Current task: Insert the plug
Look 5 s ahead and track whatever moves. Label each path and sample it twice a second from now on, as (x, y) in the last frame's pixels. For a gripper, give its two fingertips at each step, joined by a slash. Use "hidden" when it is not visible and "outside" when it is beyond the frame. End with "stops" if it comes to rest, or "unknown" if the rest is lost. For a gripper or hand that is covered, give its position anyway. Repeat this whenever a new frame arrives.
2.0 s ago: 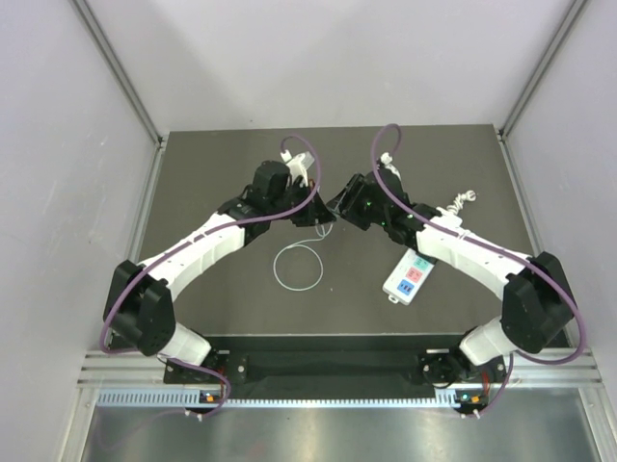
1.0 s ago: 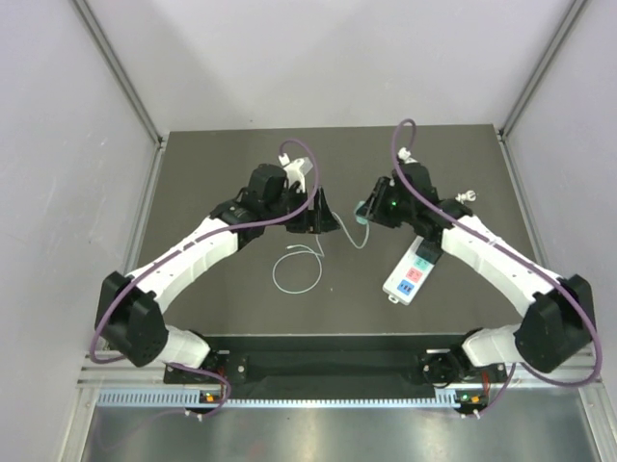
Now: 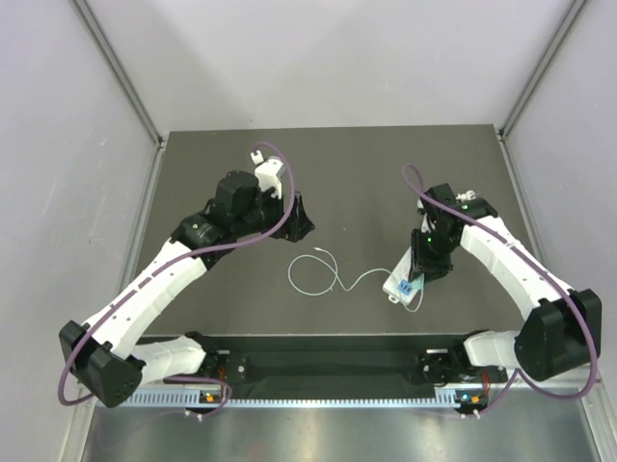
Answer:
teal charger plug with cable: (417, 277) (419, 271) (415, 267) (412, 265) (410, 265) (418, 265) stops
robot's right gripper: (412, 280)/(422, 281) (414, 272)/(423, 274) (411, 268)/(420, 270) (406, 267)/(415, 271) (405, 265)/(413, 270) (417, 263)/(424, 268) (415, 270)/(422, 276) (412, 267)/(419, 273) stops

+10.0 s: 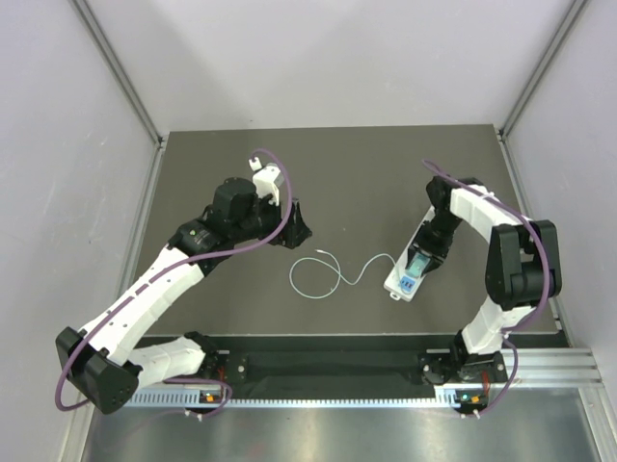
teal charger plug with cable: (417, 266) (417, 266) (417, 267) (416, 268) (415, 269) (413, 268) (413, 265) (410, 262) (403, 257) stops
white power strip: (421, 251) (421, 251) (421, 251) (421, 251) (421, 251) (421, 251) (419, 249) (415, 245) (407, 241) stops
robot's right gripper: (409, 269)/(421, 275) (410, 255)/(423, 263) (409, 264)/(423, 272) (412, 266)/(423, 274) (409, 266)/(420, 272) (411, 267)/(418, 271) (410, 264)/(417, 267) (407, 262)/(414, 265) (400, 258)/(407, 261) (398, 257)/(405, 259) (397, 253)/(408, 256)

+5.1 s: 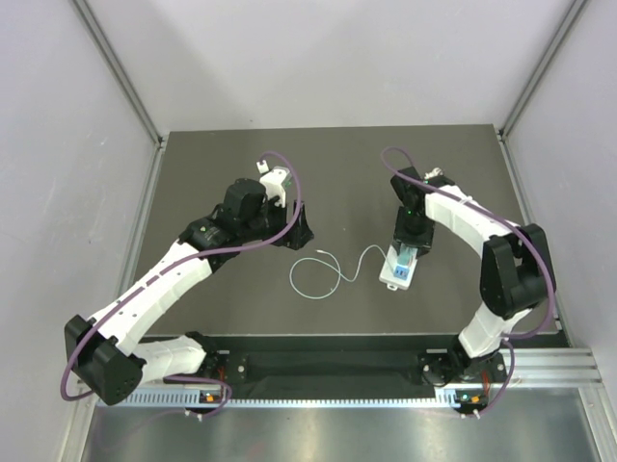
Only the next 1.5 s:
robot's left gripper: (287, 228)/(312, 235) (293, 229)/(317, 236) (296, 217)/(321, 229) (284, 212)/(309, 227)
robot's right gripper: (401, 253)/(416, 256) (406, 229)/(435, 234) (426, 245)/(461, 250) (436, 246)/(470, 247)

